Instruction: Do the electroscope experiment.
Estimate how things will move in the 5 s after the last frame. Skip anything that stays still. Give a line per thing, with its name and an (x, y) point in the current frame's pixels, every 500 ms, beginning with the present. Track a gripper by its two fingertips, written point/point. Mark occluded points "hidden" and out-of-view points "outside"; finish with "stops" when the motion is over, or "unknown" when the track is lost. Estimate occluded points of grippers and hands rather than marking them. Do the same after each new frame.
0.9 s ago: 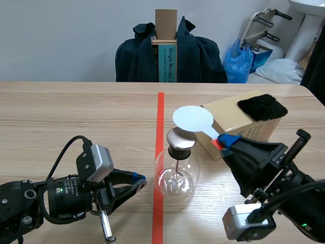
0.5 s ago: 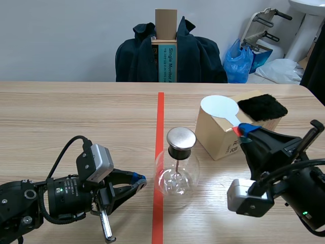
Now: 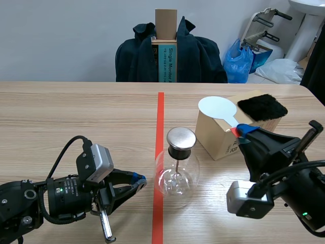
white round paddle with red-taped handle: (221, 112) (189, 129) (190, 128) (211, 117) (220, 112) (213, 115) (207, 119) (202, 122) (240, 104) (236, 120) (237, 120)
robot's left gripper: (144, 181)/(144, 181) (144, 181)/(144, 181) (144, 181)/(144, 181) (144, 181)/(144, 181) (144, 181)/(144, 181) (144, 181)/(144, 181) (144, 181)/(144, 181) (144, 181)/(144, 181) (144, 181)/(144, 181) (123, 171)/(125, 176) (63, 159)/(77, 207)
robot's right gripper: (240, 128)/(240, 128) (215, 146)/(216, 145) (211, 150)/(211, 149) (235, 131)/(235, 130) (247, 125)/(248, 125) (219, 142)/(219, 142) (208, 155)/(208, 154) (225, 140)/(226, 139) (265, 120)/(265, 119) (257, 128)/(257, 128) (255, 129)/(255, 128)

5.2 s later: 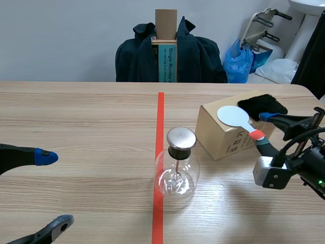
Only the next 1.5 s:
white round paddle with red-taped handle: (238, 120) (240, 121) (234, 155) (227, 174)
robot's right gripper: (256, 133)/(263, 115) (271, 123)/(306, 92) (283, 157)/(317, 127) (323, 92)/outside

